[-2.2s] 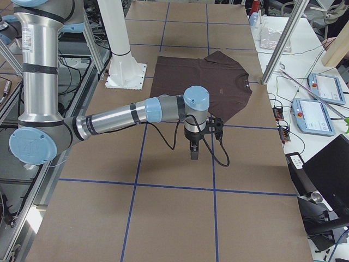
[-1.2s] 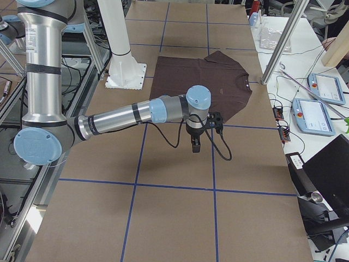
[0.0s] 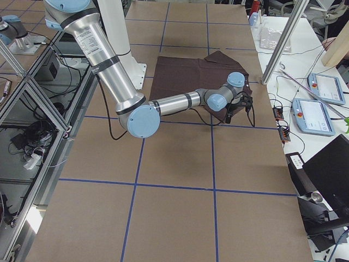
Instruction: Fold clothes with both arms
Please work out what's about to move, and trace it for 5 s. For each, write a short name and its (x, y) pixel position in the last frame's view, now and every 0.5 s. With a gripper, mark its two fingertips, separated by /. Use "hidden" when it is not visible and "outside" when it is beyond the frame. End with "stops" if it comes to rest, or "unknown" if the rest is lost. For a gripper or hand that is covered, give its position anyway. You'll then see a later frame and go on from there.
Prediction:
robot's left gripper: outside outside outside outside outside outside outside/(202, 2) (212, 19)/(210, 22) (218, 34)/(218, 38) (221, 42)/(221, 47) (218, 49)/(219, 53)
robot's right gripper: (230, 112)/(228, 123) (227, 116)/(225, 125) (224, 117)/(222, 125) (223, 121)/(223, 121) (224, 104)/(224, 104) (226, 92)/(226, 92) (228, 86)/(227, 93) (209, 87)/(208, 99) (204, 90)/(202, 103) (204, 94)/(201, 108) (204, 94)/(201, 108)

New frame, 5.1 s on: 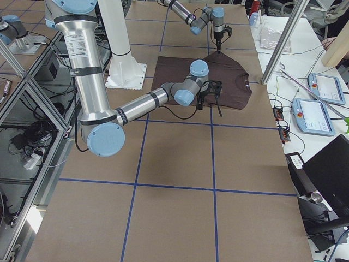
robot's left gripper: (218, 49)/(218, 53) (218, 51)/(218, 53) (222, 52)/(222, 52) (225, 55)/(225, 55) (220, 63)/(220, 63) (218, 66)/(218, 66) (216, 61)/(217, 63) (204, 52)/(205, 55) (201, 50)/(202, 53) stops
robot's right gripper: (204, 95)/(201, 108) (204, 95)/(201, 108) (204, 96)/(202, 110) (204, 97)/(201, 110) (204, 99)/(202, 113) (205, 103)/(203, 116) (204, 94)/(201, 107) (182, 85)/(176, 95) (162, 87)/(155, 95) (155, 95)/(147, 102) (152, 98)/(145, 105)

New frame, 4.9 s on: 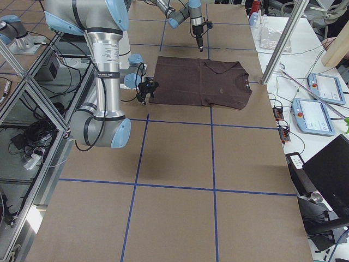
robot's left gripper: (200, 49)/(201, 52) (200, 49)/(201, 52) (195, 49)/(197, 52) (174, 49)/(176, 51) (162, 53)/(164, 56) (161, 55)/(163, 58) (159, 55)/(161, 59) (159, 56)/(160, 59) (159, 57)/(159, 57) (157, 53)/(157, 53) (158, 45)/(158, 45)
robot's right gripper: (153, 98)/(145, 104) (151, 99)/(146, 104) (149, 98)/(149, 98) (151, 95)/(150, 95) (151, 95)/(151, 95) (151, 95)/(151, 95) (151, 95)/(151, 95) (151, 95)/(151, 95) (151, 94)/(151, 94) (151, 90)/(151, 90) (157, 86)/(157, 86)

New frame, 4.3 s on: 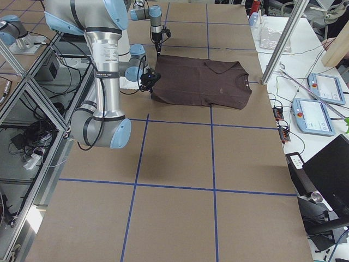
dark brown T-shirt: (200, 82) (204, 82) (208, 83) (211, 83) (215, 83) (217, 82) stops
robot's left gripper: (158, 56)/(158, 56) (155, 48)/(155, 48) (171, 44)/(171, 44) (197, 49)/(197, 49) (217, 53)/(217, 53) (223, 53)/(223, 53) (225, 52)/(225, 52) (229, 51)/(229, 51) stops
robot's right gripper: (151, 92)/(151, 92) (151, 87)/(151, 87) (173, 84)/(173, 85) (201, 89)/(201, 89) (222, 95)/(222, 95) (231, 97)/(231, 97) (234, 99)/(234, 99) (235, 100)/(234, 100) (235, 95)/(232, 99) (217, 94)/(212, 101) (201, 98)/(195, 104)

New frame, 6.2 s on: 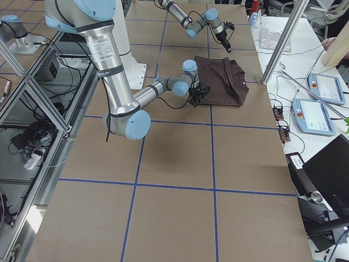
dark brown T-shirt: (220, 82) (219, 82) (203, 85) (186, 89) (171, 93) (171, 93) (171, 93) (171, 93) (171, 93) (171, 93) (175, 91)
robot's left gripper: (228, 51)/(230, 52) (228, 51)/(229, 52) (226, 49)/(228, 50) (223, 49)/(224, 50) (205, 53)/(207, 54) (187, 58)/(189, 60) (183, 60)/(185, 63) (183, 62)/(184, 63) (179, 62)/(181, 64) stops
robot's right gripper: (199, 102)/(195, 106) (196, 100)/(196, 100) (167, 88)/(167, 88) (140, 82)/(140, 82) (142, 76)/(136, 83) (156, 73)/(148, 83) (162, 75)/(153, 85) (162, 76)/(154, 86) (163, 76)/(154, 86) (164, 76)/(155, 86) (166, 77)/(157, 87)

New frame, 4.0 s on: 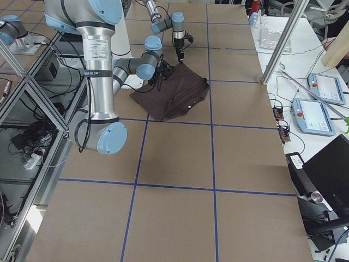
dark brown T-shirt: (171, 93) (171, 93) (175, 91) (184, 86) (193, 81) (200, 78) stops
robot's left gripper: (179, 62)/(181, 64) (179, 63)/(179, 63) (180, 62)/(180, 62) (199, 56)/(199, 56) (225, 54)/(225, 54) (224, 48)/(225, 50) (219, 44)/(221, 45) (219, 43)/(220, 45) (218, 44)/(220, 45) stops
robot's right gripper: (163, 76)/(154, 86) (164, 76)/(155, 86) (166, 77)/(157, 87) (170, 76)/(161, 85) (174, 76)/(165, 86) (180, 74)/(171, 84) (194, 72)/(188, 83) (215, 78)/(210, 87) (227, 79)/(224, 86) (230, 77)/(227, 84) (229, 77)/(227, 83)

